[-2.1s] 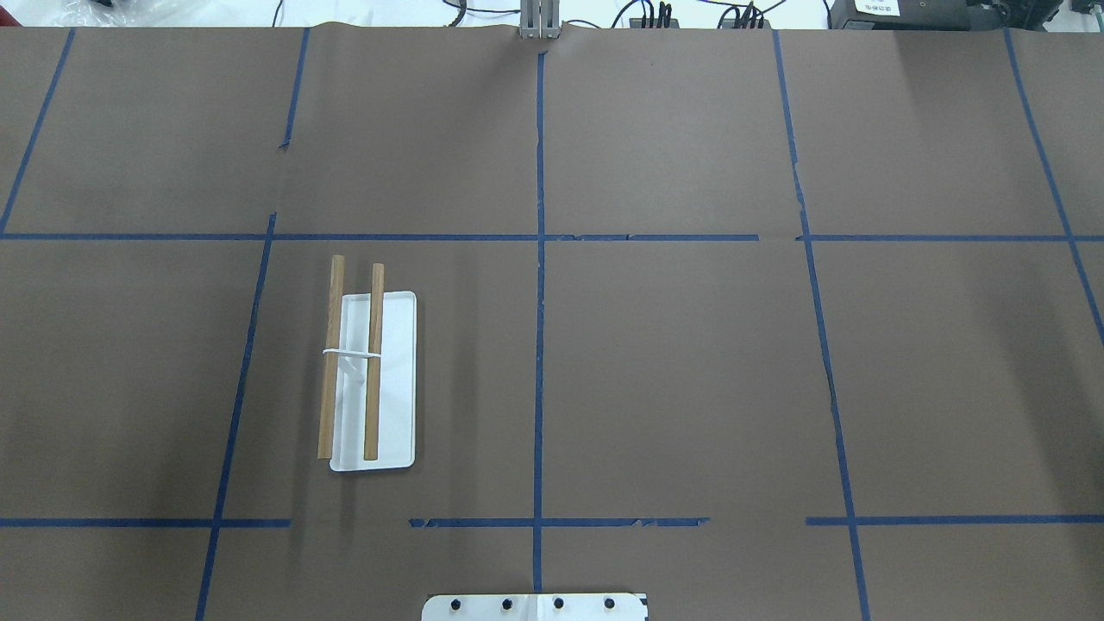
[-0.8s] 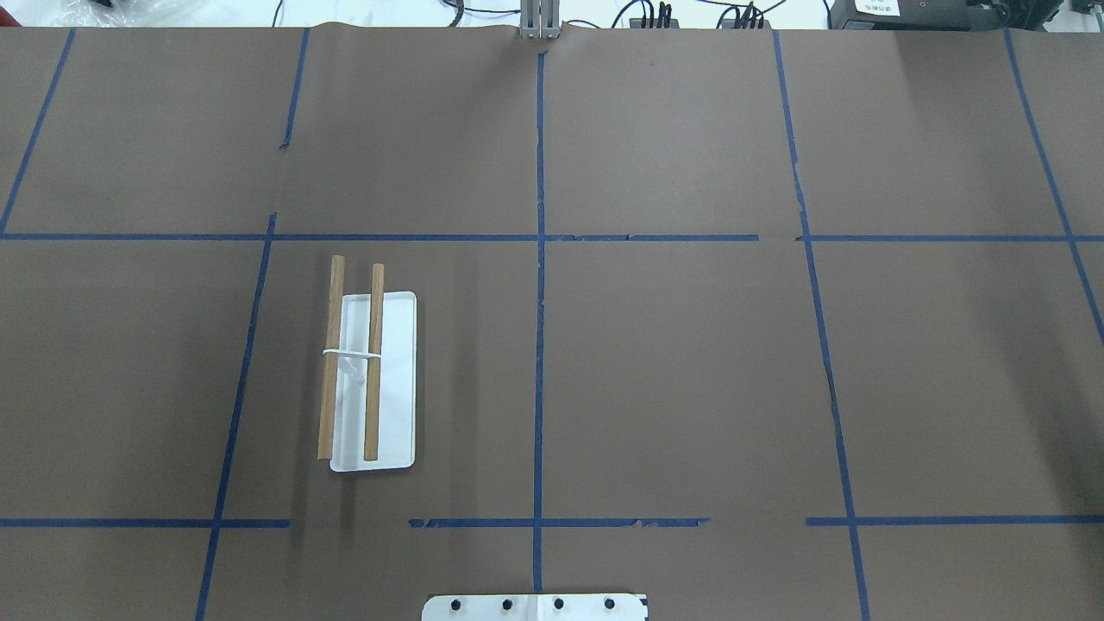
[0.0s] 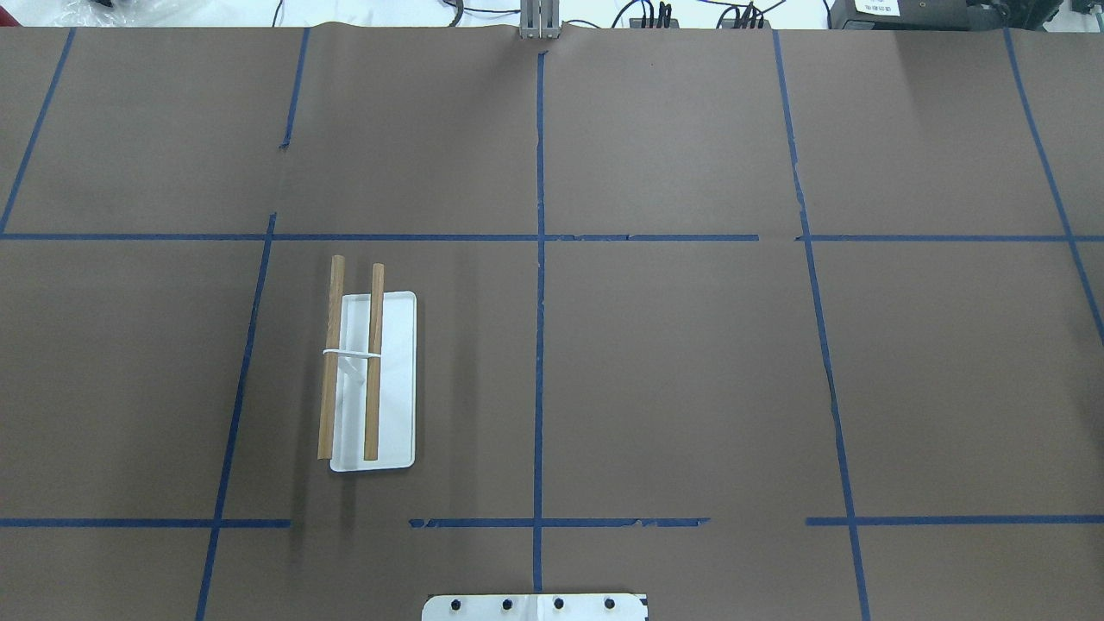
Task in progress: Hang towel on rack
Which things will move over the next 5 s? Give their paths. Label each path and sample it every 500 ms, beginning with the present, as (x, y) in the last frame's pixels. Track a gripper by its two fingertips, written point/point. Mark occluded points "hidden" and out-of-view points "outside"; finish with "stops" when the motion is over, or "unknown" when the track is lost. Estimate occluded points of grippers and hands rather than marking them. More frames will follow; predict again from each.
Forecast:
purple towel: hidden hidden hidden hidden hidden hidden hidden (947, 198) (854, 197) (704, 231) (567, 269)
robot's left gripper: outside outside outside outside outside outside outside outside/(6, 94) (154, 71)/(212, 67) (318, 130)/(376, 105) (386, 198)/(430, 169)
robot's right gripper: outside outside outside outside outside outside outside (1060, 154)/(1061, 153) (879, 138)/(880, 137) (682, 178)/(683, 177) (574, 216)/(575, 215)

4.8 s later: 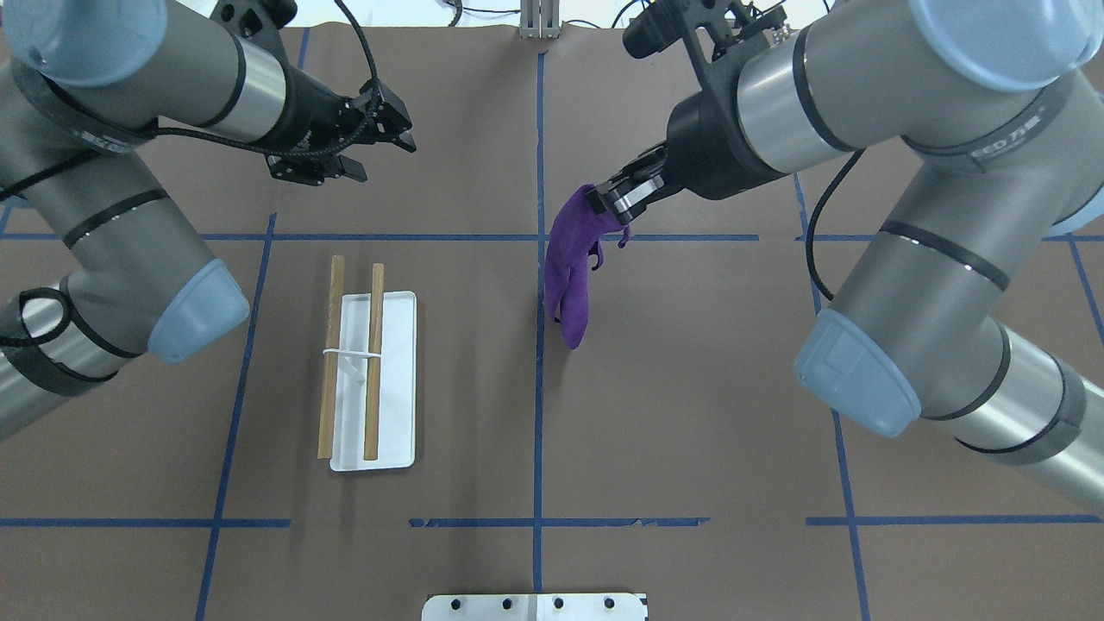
purple towel: (573, 260) (557, 284) (543, 304) (545, 306) (545, 308) (536, 329) (472, 336) (401, 332) (347, 319) (335, 319) (338, 320)
robot's left gripper: (361, 171)/(408, 143) (433, 234)/(475, 201) (484, 257)/(524, 225) (499, 268)/(533, 241) (517, 259)/(518, 258) (516, 259)/(517, 259) (455, 272)/(455, 272) (344, 290)/(345, 289) (256, 297)/(257, 297) (243, 296)/(257, 297) (163, 258)/(226, 274)
robot's right gripper: (596, 202)/(597, 201) (562, 230)/(563, 229) (549, 251)/(550, 250) (548, 254)/(548, 253) (550, 255)/(551, 254) (543, 284)/(562, 256) (612, 288)/(662, 234) (775, 243)/(826, 193) (934, 233)/(974, 177) (967, 233)/(1008, 177) (1075, 258)/outside

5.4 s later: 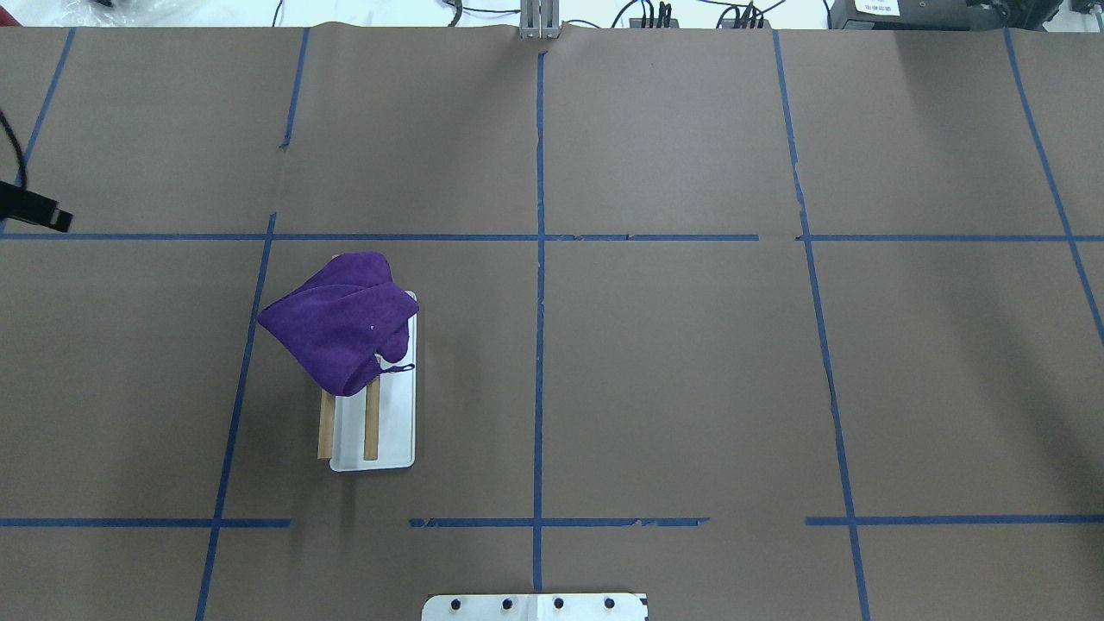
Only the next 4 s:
robot's left gripper: outside/(65, 226) outside outside outside outside outside outside stops

